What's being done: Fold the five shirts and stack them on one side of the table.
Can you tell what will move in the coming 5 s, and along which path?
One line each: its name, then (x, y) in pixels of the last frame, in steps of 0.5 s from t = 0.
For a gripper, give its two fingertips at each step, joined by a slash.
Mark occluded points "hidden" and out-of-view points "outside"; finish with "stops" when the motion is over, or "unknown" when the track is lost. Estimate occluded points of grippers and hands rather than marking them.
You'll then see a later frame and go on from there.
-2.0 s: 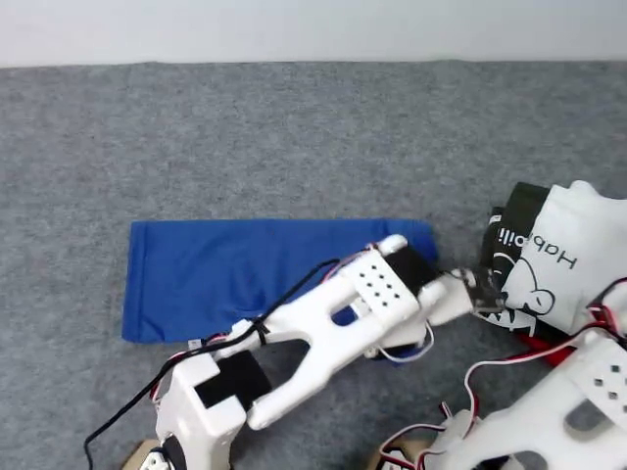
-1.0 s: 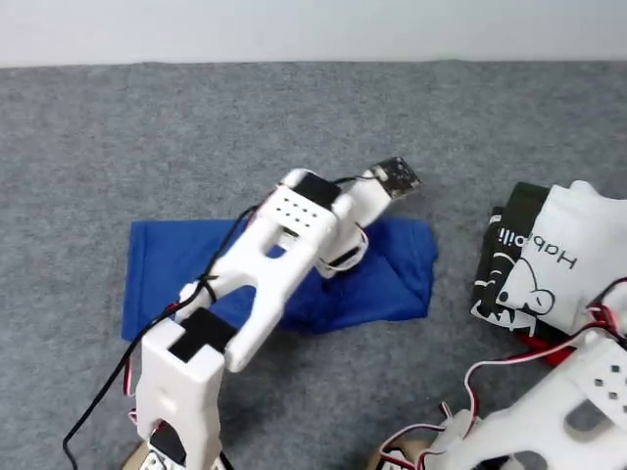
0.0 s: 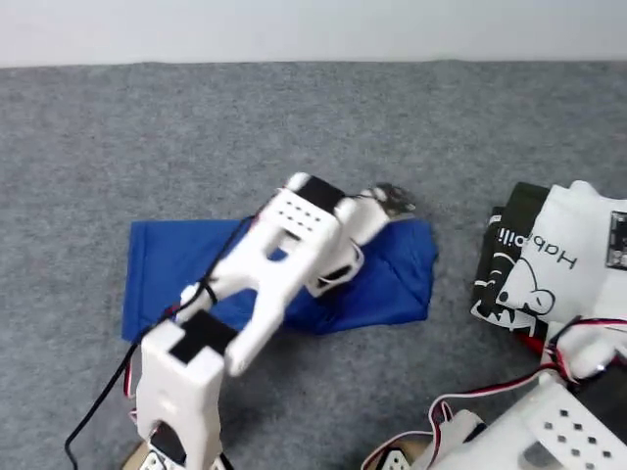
blue shirt: (278, 276) (278, 276) (278, 276) (278, 276) (278, 276) (278, 276) (278, 276) (278, 276) (274, 275) (245, 275) (234, 274)
left gripper: (323, 302)/(316, 295) (310, 297)/(303, 290) (326, 303)/(320, 296) (325, 299)/(318, 292) (313, 284)/(305, 277) (269, 264)/(250, 258) (156, 268)/(122, 268) (158, 278)/(120, 280) (154, 276)/(133, 278) (123, 276)/(113, 278) (127, 262)/(119, 264)

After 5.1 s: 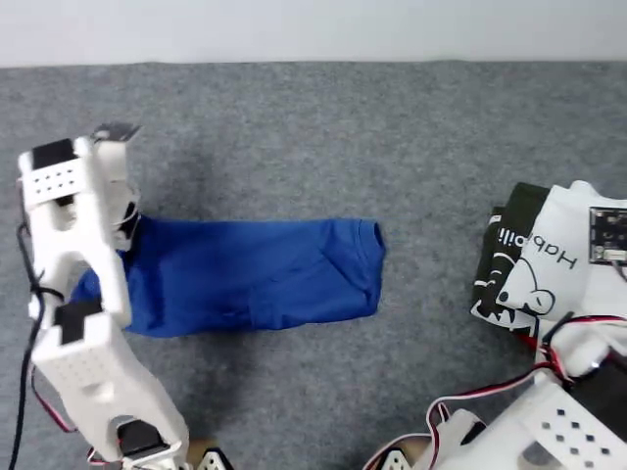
blue shirt: (233, 274) (266, 272) (298, 271) (310, 268) stops
left gripper: (129, 258)/(122, 260) (224, 250)/(217, 249) (319, 242)/(312, 238) (369, 239)/(358, 230) (357, 244)/(332, 222) (269, 227)/(252, 223) (292, 245)/(277, 239) (315, 262)/(302, 256) (262, 242)/(248, 238) (180, 200)/(165, 199) (115, 253)/(101, 255)
right gripper: (561, 351)/(572, 356) (561, 351)/(572, 356) (561, 351)/(572, 356) (561, 351)/(572, 356) (561, 351)/(572, 356) (561, 351)/(572, 356) (561, 351)/(572, 356) (561, 351)/(572, 356) (541, 344)/(553, 349) (458, 305)/(472, 305) (353, 255)/(368, 248)

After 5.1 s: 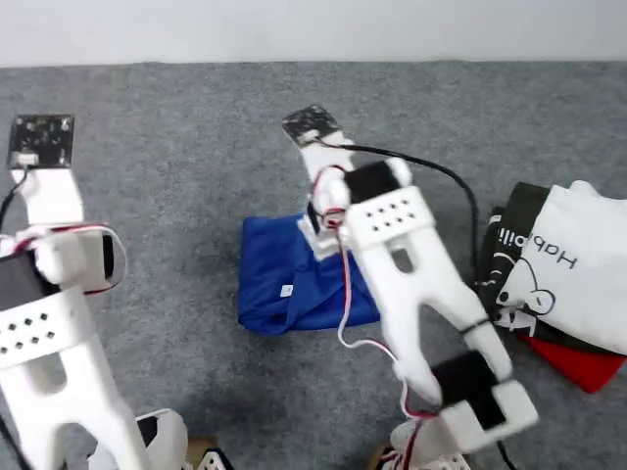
blue shirt: (311, 271) (311, 271) (315, 273) (320, 275) (323, 276) (323, 276) (323, 276) (319, 279) stops
left gripper: (103, 268)/(90, 271) (108, 283)/(95, 286) (108, 283)/(95, 286) (108, 283)/(95, 286) (108, 284)/(96, 287) (101, 288)/(88, 291) (63, 305)/(51, 310) (41, 315)/(29, 322) stops
right gripper: (331, 245)/(347, 236) (286, 255)/(303, 243) (313, 264)/(329, 255) (340, 273)/(355, 266) (354, 289)/(369, 283) (323, 290)/(338, 283) (271, 312)/(284, 302) (239, 326)/(250, 317) (263, 312)/(281, 303) (312, 289)/(341, 281) (361, 266)/(402, 258)

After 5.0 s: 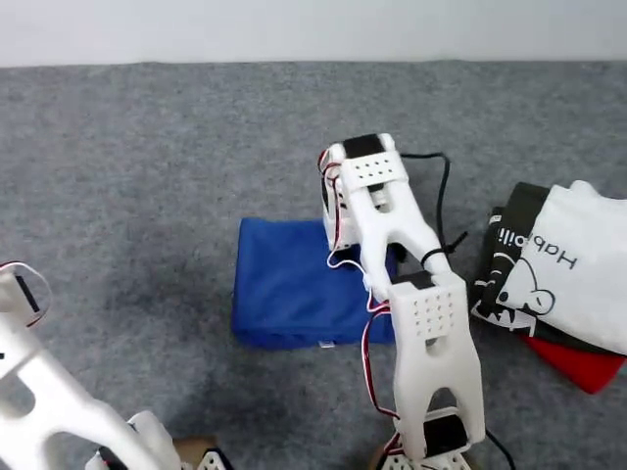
blue shirt: (315, 281) (319, 272) (318, 247) (315, 234) (315, 234) (315, 234) (315, 234) (315, 234) (320, 236) (335, 243) (441, 206)
left gripper: (41, 315)/(29, 322) (41, 315)/(29, 322) (41, 315)/(29, 322) (41, 315)/(29, 322) (41, 315)/(29, 322) (42, 316)/(31, 323) (43, 317)/(31, 324) (43, 317)/(31, 324) (43, 316)/(31, 323) (42, 315)/(30, 322) (57, 299)/(45, 305)
right gripper: (361, 266)/(402, 258) (363, 254)/(386, 248) (358, 231)/(368, 224) (366, 198)/(378, 190) (377, 175)/(408, 170) (349, 213)/(399, 209) (323, 244)/(386, 240) (322, 242)/(368, 239) (338, 238)/(353, 237) (355, 235)/(368, 233) (436, 194)/(449, 191)

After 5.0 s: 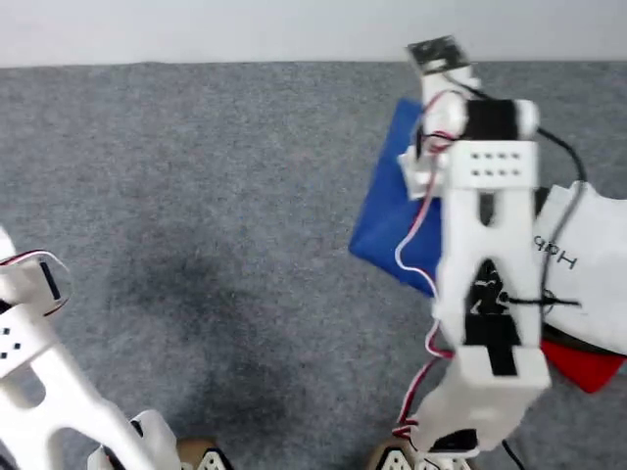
blue shirt: (441, 206) (489, 224) (537, 242) (576, 257) (577, 259) stops
left gripper: (57, 299)/(45, 305) (61, 297)/(49, 303) (65, 295)/(53, 301) (69, 293)/(57, 299) (70, 292)/(58, 298) (71, 291)/(60, 297) (80, 281)/(67, 287) (108, 269)/(95, 271) (134, 278)/(120, 278) (161, 295)/(149, 295) (165, 312)/(153, 312)
right gripper: (436, 194)/(449, 191) (500, 212)/(511, 212) (563, 230)/(574, 234) (614, 245)/(624, 251) outside outside outside outside (493, 332)/(506, 336) (462, 357)/(476, 361) (450, 377)/(464, 381)

